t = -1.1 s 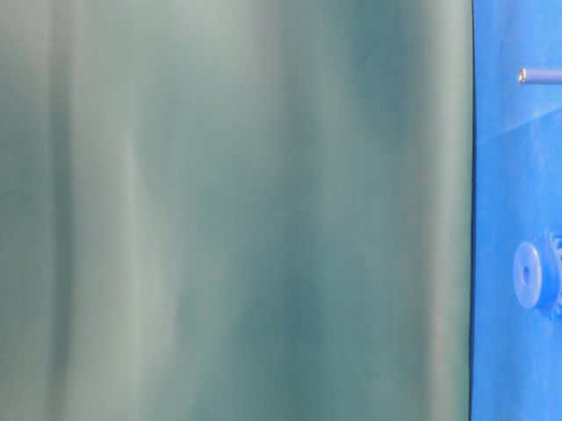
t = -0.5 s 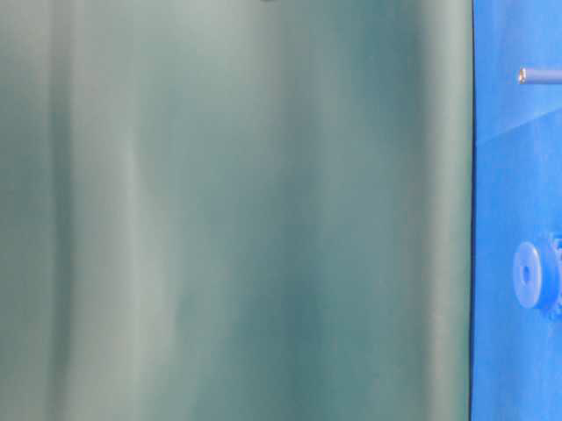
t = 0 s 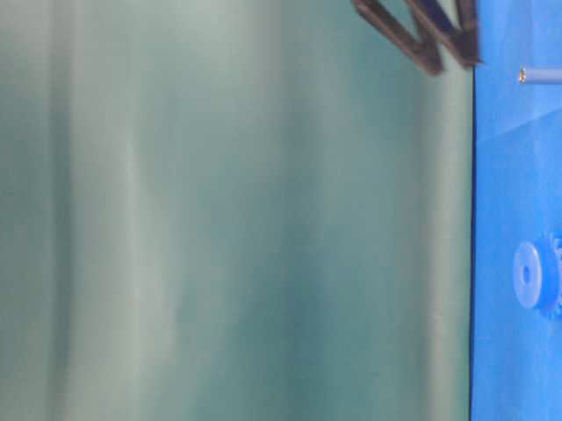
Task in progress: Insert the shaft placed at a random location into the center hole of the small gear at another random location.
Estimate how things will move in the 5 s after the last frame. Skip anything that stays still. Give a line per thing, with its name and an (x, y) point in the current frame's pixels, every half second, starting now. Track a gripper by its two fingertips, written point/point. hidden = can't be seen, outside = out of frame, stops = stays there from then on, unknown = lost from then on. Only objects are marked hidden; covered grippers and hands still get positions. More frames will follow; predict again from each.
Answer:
light blue cylindrical shaft: (554, 76) (554, 76) (556, 75) (498, 77) (453, 113) (442, 210) (448, 269) (472, 275) (476, 279) (435, 276) (457, 278)
black robot gripper: (472, 63)/(436, 70) (553, 88)/(513, 86) (539, 82)/(529, 82) (480, 84)/(472, 84) (437, 119)/(430, 119) (427, 217)/(422, 214) (433, 278)/(429, 274) (456, 286)/(452, 281) (460, 292)/(456, 286) (420, 287)/(416, 282) (442, 289)/(438, 284)

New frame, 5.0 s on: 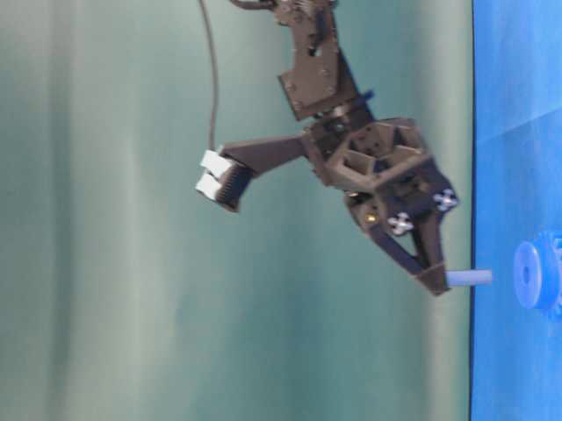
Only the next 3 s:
light blue cylindrical shaft: (458, 278) (483, 279) (446, 269) (426, 263) (485, 272) (513, 274) (534, 273)
black robot gripper: (443, 289)/(438, 284) (467, 291)/(463, 286) (430, 279)/(426, 274) (410, 273)/(407, 269) (470, 284)/(465, 279) (498, 285)/(494, 280) (518, 284)/(514, 279)

